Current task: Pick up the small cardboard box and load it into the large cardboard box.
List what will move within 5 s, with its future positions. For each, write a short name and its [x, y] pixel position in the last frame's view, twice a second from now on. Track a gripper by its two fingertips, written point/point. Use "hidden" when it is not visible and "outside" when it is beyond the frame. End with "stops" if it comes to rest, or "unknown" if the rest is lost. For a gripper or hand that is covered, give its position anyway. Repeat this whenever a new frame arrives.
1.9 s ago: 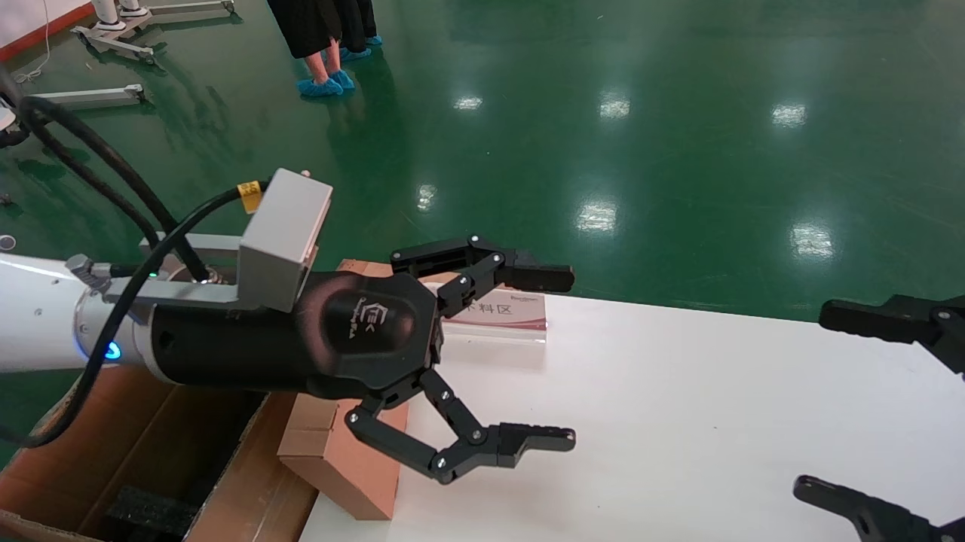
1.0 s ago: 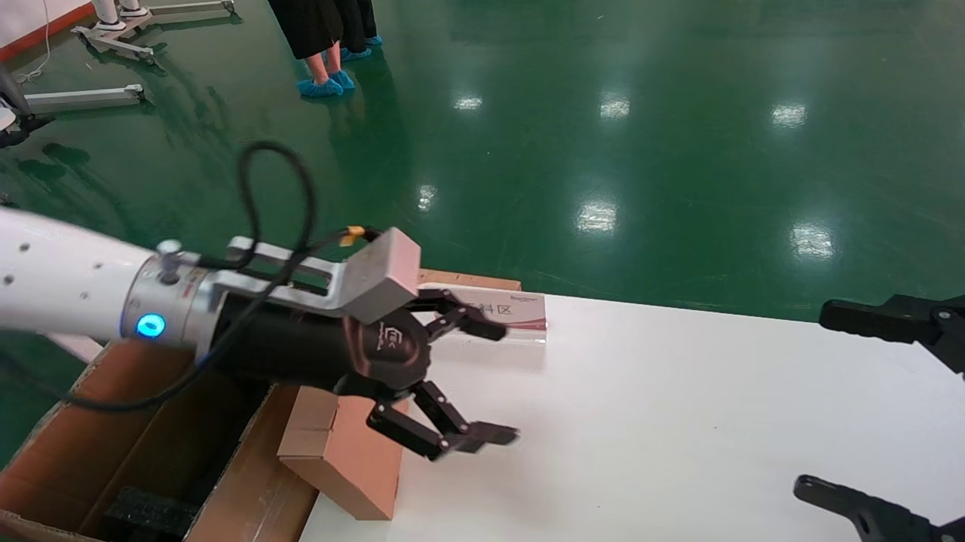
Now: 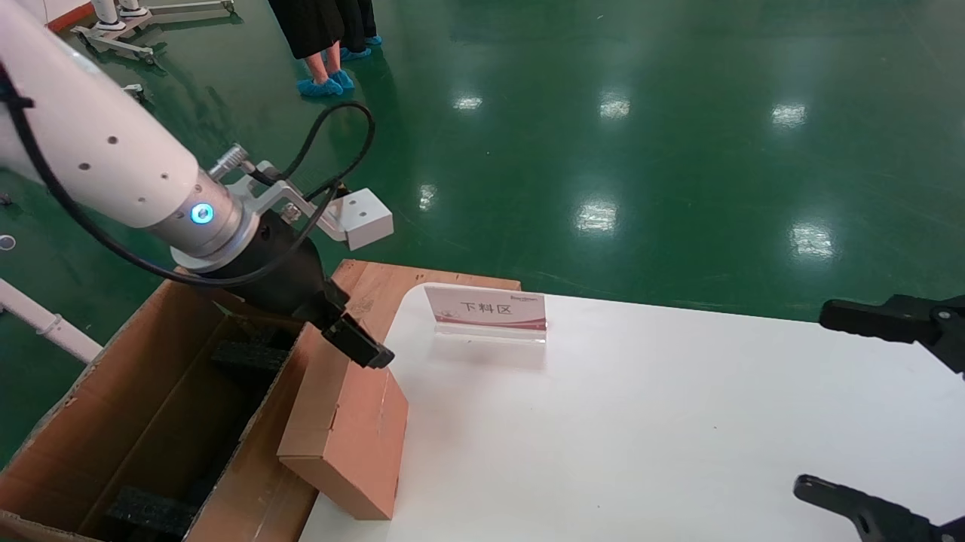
small cardboard box: [350, 420] [350, 420] [350, 420] [350, 420] [350, 420] [349, 420] [343, 419] [345, 345] [349, 253] [309, 151] [181, 172]
robot's left gripper: [402, 347]/[374, 297] [384, 365]/[350, 318] [372, 388]/[335, 343] [367, 405]/[329, 361] [363, 417]/[326, 373] [363, 417]/[327, 374] [361, 413]/[333, 379] [357, 402]/[343, 386] [373, 325]/[366, 320] [324, 174]/[317, 170] [215, 155]/[209, 149]
robot's right gripper: outside/[958, 365] outside/[958, 365] outside/[958, 365] outside/[958, 365] outside/[959, 365] outside/[955, 366] [931, 526]/[934, 378] [905, 472]/[908, 407] [900, 445]/[901, 429] stops

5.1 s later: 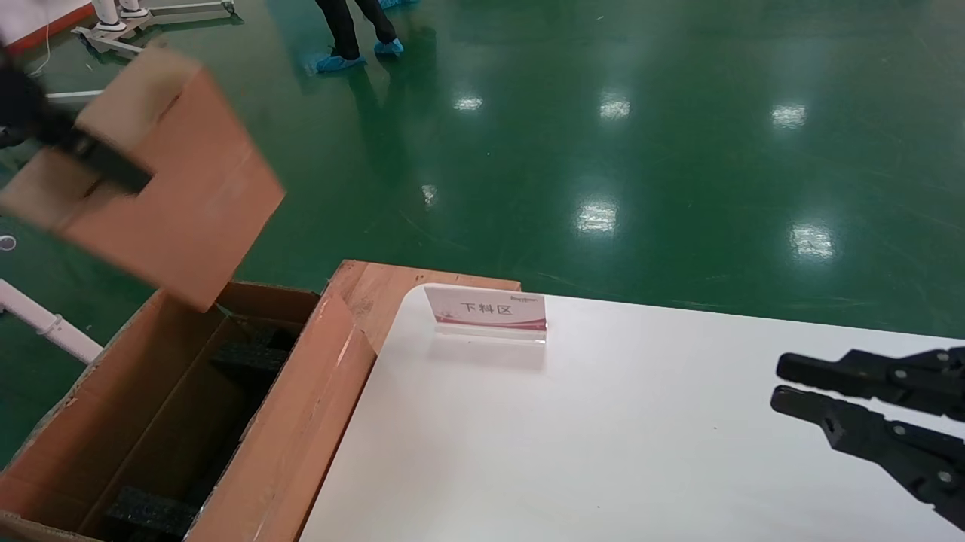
small cardboard box: [146, 178] [85, 301] [101, 348] [120, 394] [98, 422] [115, 402] [133, 390] [137, 394] [138, 400] stops
robot's left gripper: [186, 176]/[179, 171] [99, 279]/[92, 274] [114, 331]/[107, 327] [138, 376]/[132, 373] [120, 402]/[114, 399] [127, 386]/[122, 383] [140, 372]/[135, 370] [147, 368]/[142, 366] [137, 380]/[133, 377] [139, 387]/[132, 383] [142, 388]/[125, 379]
robot's right gripper: [900, 445]/[901, 429] [905, 472]/[908, 407] [931, 526]/[934, 378] outside/[956, 366] stops

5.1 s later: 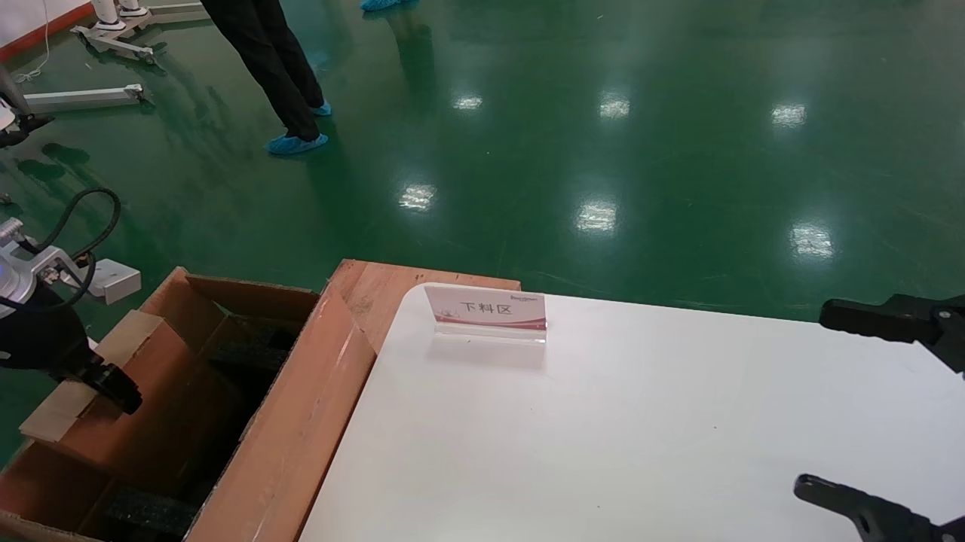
small cardboard box: [136, 406] [132, 401] [135, 396] [150, 410] [206, 438] stops
robot's left gripper: [143, 389]/[122, 378] [152, 390]/[112, 370] [161, 386]/[113, 361] [154, 392]/[106, 366] [169, 382]/[122, 356] [254, 303]/[219, 273] [321, 271]/[293, 234] [421, 304]/[403, 254] [516, 351]/[504, 279] [572, 390]/[566, 287] [563, 408]/[558, 273]

